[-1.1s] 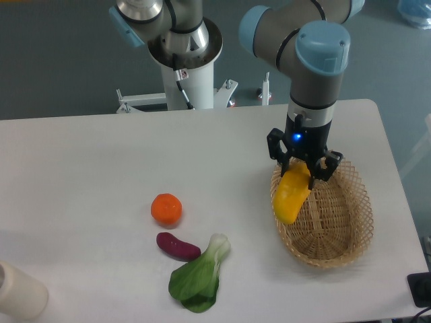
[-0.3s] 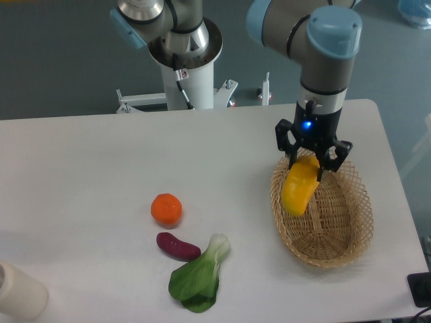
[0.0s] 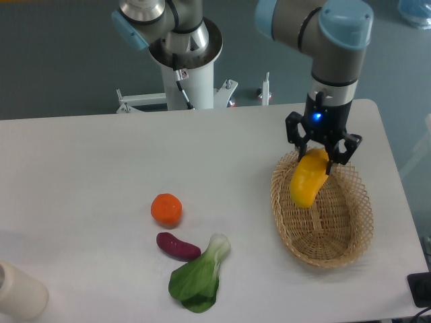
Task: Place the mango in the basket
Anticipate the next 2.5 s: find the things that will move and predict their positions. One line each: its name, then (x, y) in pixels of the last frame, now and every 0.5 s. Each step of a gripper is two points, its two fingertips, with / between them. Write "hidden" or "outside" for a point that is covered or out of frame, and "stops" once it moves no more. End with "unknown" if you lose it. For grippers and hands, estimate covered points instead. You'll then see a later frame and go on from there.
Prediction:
yellow mango: (309, 178) (328, 178) (329, 192) (318, 204) (316, 207) (315, 210)
gripper: (325, 171)/(303, 161) (351, 169)/(330, 159) (347, 189)/(327, 179) (333, 200)/(314, 189) (335, 203)/(309, 188) (348, 201)/(315, 184)

